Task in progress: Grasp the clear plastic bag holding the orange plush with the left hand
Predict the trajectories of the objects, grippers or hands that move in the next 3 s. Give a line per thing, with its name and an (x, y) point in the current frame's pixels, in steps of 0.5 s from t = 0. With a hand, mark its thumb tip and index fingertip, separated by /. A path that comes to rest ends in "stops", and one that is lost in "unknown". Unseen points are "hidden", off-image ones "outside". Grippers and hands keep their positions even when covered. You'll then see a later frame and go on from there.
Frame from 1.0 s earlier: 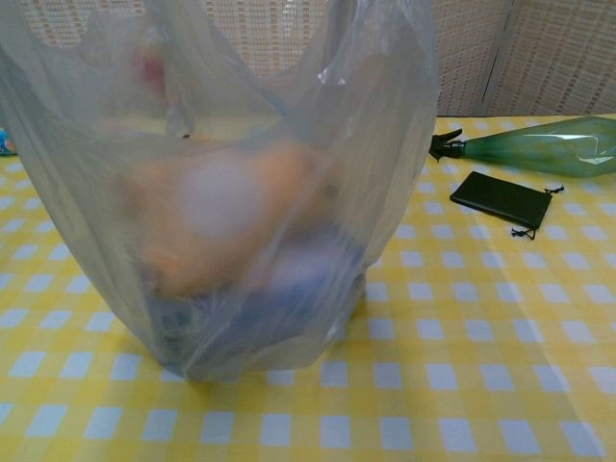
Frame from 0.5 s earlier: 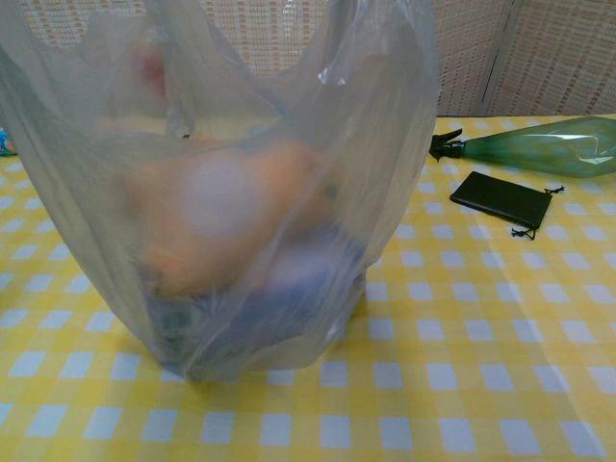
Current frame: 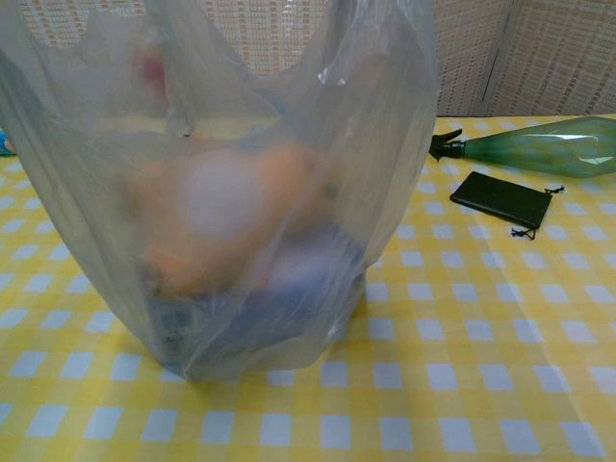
clear plastic bag holding orange plush: (225, 183) (225, 183) (235, 185) (253, 190) (271, 198) (285, 208) (277, 202)
left robot hand with black fingers: outside (1, 189)/(104, 1) (100, 210)/(223, 13) (212, 251)/(350, 14) (353, 273)/(505, 26) (537, 125)/(589, 77) (505, 31)/(484, 49)

